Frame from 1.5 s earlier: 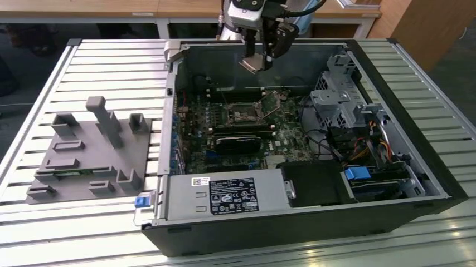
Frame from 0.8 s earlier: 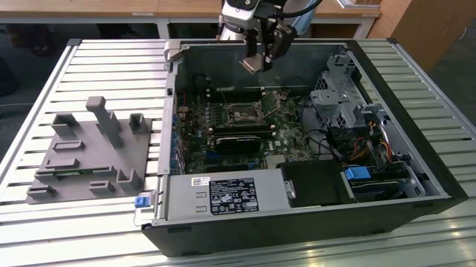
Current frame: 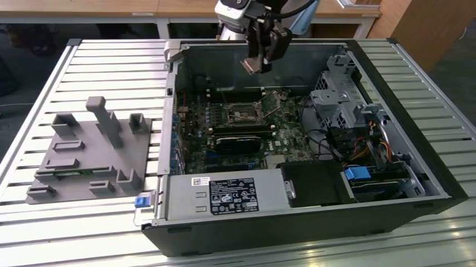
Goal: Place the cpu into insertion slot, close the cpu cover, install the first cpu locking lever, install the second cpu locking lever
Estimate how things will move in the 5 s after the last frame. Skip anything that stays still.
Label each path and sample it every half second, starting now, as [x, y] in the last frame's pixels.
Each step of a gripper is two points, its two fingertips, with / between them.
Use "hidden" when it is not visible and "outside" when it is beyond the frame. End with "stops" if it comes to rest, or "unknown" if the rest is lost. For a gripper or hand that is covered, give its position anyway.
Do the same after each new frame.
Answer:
silver square CPU chip: [254, 66] [254, 67] [254, 68] [254, 68] [254, 70] [254, 71] [254, 73] [254, 74] stops
gripper: [263, 81]/[253, 67] [263, 82]/[255, 68] [263, 83]/[255, 68] [262, 84]/[255, 70] [261, 85]/[255, 71] [261, 87]/[256, 72] [260, 88]/[255, 74] [260, 90]/[255, 76] stops

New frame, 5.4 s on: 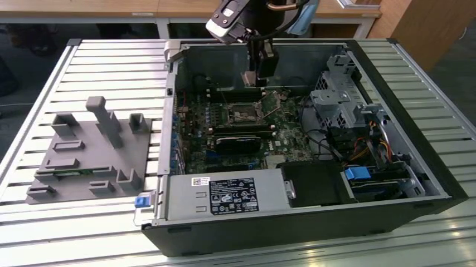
silver square CPU chip: [253, 79] [253, 80] [252, 81] [252, 82] [252, 83] [251, 84] [251, 85] stops

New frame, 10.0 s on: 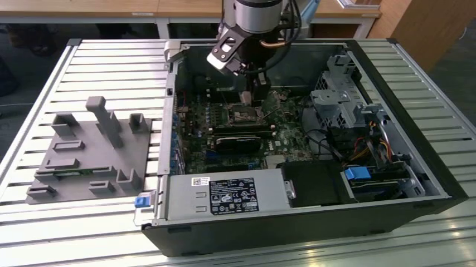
silver square CPU chip: [249, 99] [249, 100] [248, 102] [248, 103] [248, 104] [247, 105] [247, 106] [246, 107] [245, 108] stops
gripper: [255, 112]/[251, 98] [254, 112]/[251, 99] [254, 114]/[250, 101] [254, 116]/[250, 103] [253, 117]/[250, 104] [252, 117]/[249, 104] [251, 118]/[249, 105] [251, 119]/[248, 106] stops

